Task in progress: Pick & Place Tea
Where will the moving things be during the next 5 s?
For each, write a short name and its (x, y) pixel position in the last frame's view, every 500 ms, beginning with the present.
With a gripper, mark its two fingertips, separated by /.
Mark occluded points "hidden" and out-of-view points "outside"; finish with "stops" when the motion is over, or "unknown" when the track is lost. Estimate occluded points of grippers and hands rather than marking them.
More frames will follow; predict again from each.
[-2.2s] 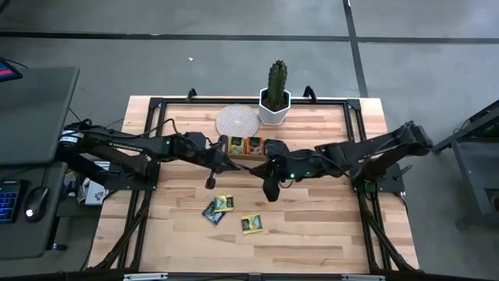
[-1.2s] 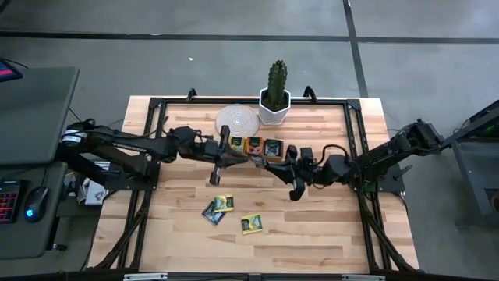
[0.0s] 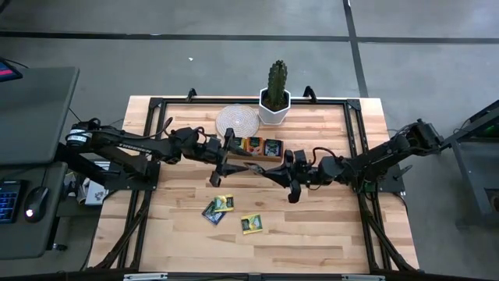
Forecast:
black tea bag: (253, 168) (253, 167) (253, 167) (254, 164) (256, 162) (256, 153) (254, 139) (254, 136) (257, 137) stops
robot's left gripper: (252, 156)/(248, 169) (253, 158)/(249, 169) (253, 158)/(249, 169) (252, 158)/(250, 167) (252, 158)/(252, 158) (252, 151)/(252, 151) (247, 137)/(247, 137) (247, 133)/(247, 133) (249, 135)/(249, 135) stops
robot's right gripper: (263, 174)/(263, 174) (263, 174)/(263, 174) (262, 172)/(262, 172) (262, 171)/(262, 171) (262, 169)/(262, 169) (264, 168)/(264, 163) (266, 155)/(267, 148) (257, 147)/(259, 139) (259, 146)/(260, 139) (260, 144)/(261, 139) (261, 141)/(261, 141)

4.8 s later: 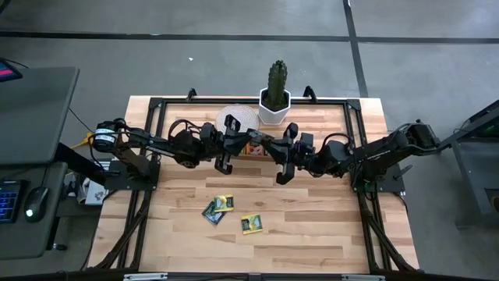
black tea bag: (259, 137) (259, 142) (266, 146) (272, 148) stops
robot's left gripper: (251, 136)/(251, 136) (251, 134)/(250, 138) (258, 146)/(255, 151) (259, 159)/(256, 163) (236, 158)/(233, 163) (229, 171)/(226, 176) (228, 173)/(226, 178) (228, 173)/(226, 178) (228, 184)/(225, 188) (225, 198)/(223, 203) (226, 202)/(226, 206)
robot's right gripper: (261, 141)/(261, 141) (260, 142)/(260, 142) (272, 153)/(272, 153) (282, 153)/(282, 153) (279, 151)/(279, 151) (279, 144)/(279, 144) (278, 145)/(278, 145) (278, 147)/(278, 143) (276, 157)/(277, 152) (258, 188)/(259, 183) (264, 212)/(264, 212)

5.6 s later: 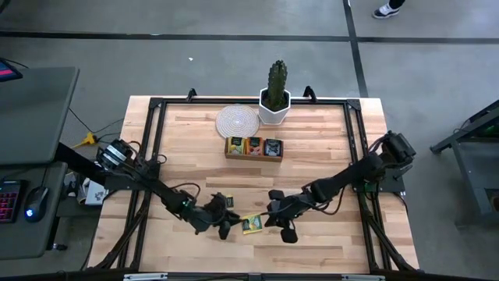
yellow-green tea bag: (252, 224) (252, 224) (252, 224) (251, 224) (249, 226) (249, 225) (249, 224) (249, 224) (250, 222) (252, 219) (247, 204)
yellow-green tea bag: (224, 203) (224, 203) (224, 203) (223, 203) (222, 202) (222, 202) (222, 202) (223, 202) (225, 197) (227, 193) (227, 193)
robot's left gripper: (240, 218)/(242, 221) (235, 223)/(236, 227) (236, 222)/(237, 225) (233, 224)/(236, 226) (233, 225)/(235, 226) (236, 225)/(239, 227) (239, 225)/(242, 226) (238, 223)/(242, 225) (240, 221)/(241, 222) (241, 219)/(241, 219) (241, 212)/(241, 212)
robot's right gripper: (266, 227)/(266, 227) (260, 231)/(260, 231) (256, 223)/(256, 223) (257, 227)/(257, 227) (256, 226)/(256, 226) (254, 225)/(254, 225) (252, 225)/(252, 225) (249, 226)/(249, 226) (251, 227)/(251, 227) (253, 231)/(253, 231) (264, 209)/(264, 209)

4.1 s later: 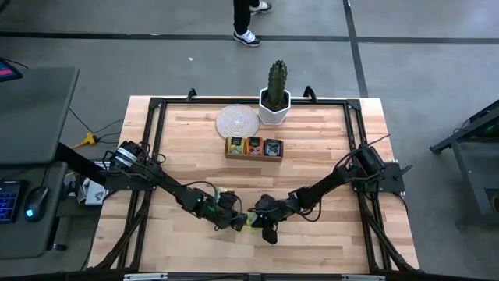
yellow-green tea bag: (250, 221) (253, 219) (243, 199) (234, 170) (227, 145) (227, 138) (235, 144) stops
robot's left gripper: (241, 219)/(241, 219) (242, 217)/(242, 217) (235, 206)/(235, 206) (225, 167)/(225, 167) (218, 140)/(218, 140) (217, 133)/(217, 133) (229, 140)/(229, 140) (230, 140)/(230, 140) (230, 142)/(230, 142) (230, 139)/(230, 140) (229, 133)/(227, 141)
robot's right gripper: (252, 227)/(252, 227) (254, 229)/(254, 229) (268, 204)/(268, 204) stops

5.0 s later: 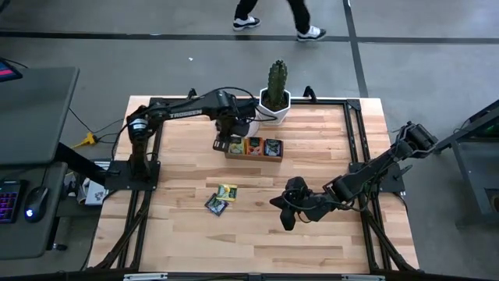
robot's left gripper: (229, 133)/(227, 141) (222, 143)/(221, 144) (213, 182)/(213, 182) (218, 193)/(218, 193) (220, 195)/(220, 195) (222, 196)/(222, 196) (223, 197)/(223, 197) (223, 199)/(223, 199) (222, 200)/(222, 200) (212, 197)/(212, 197) (207, 184)/(207, 184)
robot's right gripper: (270, 202)/(270, 202) (270, 202)/(270, 202) (260, 203)/(260, 203) (245, 199)/(245, 199) (241, 194)/(242, 194) (240, 192)/(240, 191) (239, 194)/(245, 192) (230, 197)/(235, 196) (234, 196)/(234, 196) stops

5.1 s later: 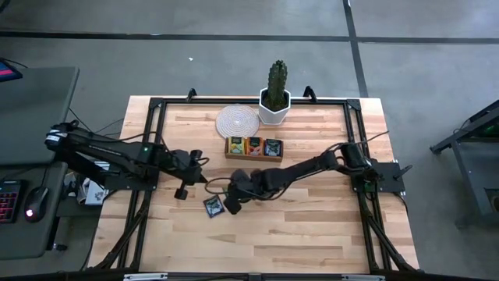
yellow-green tea bag: hidden hidden hidden hidden hidden hidden hidden (237, 174) (235, 153) (227, 139) (235, 144)
robot's left gripper: (207, 182)/(207, 182) (218, 181)/(218, 182) (225, 169)/(224, 180) (235, 170)/(234, 183) (235, 173)/(235, 182) (235, 175)/(235, 179) (235, 177)/(235, 177) (234, 177)/(234, 177) (236, 148)/(236, 148) (224, 132)/(224, 132) (232, 135)/(232, 135)
robot's right gripper: (236, 193)/(236, 193) (242, 178)/(242, 178) (244, 180)/(244, 180) (241, 180)/(241, 180) (240, 180)/(240, 180) (239, 179)/(239, 179) (239, 179)/(239, 179) (244, 175)/(244, 171) (267, 182)/(271, 173) (269, 196)/(274, 188) (264, 196)/(269, 188)

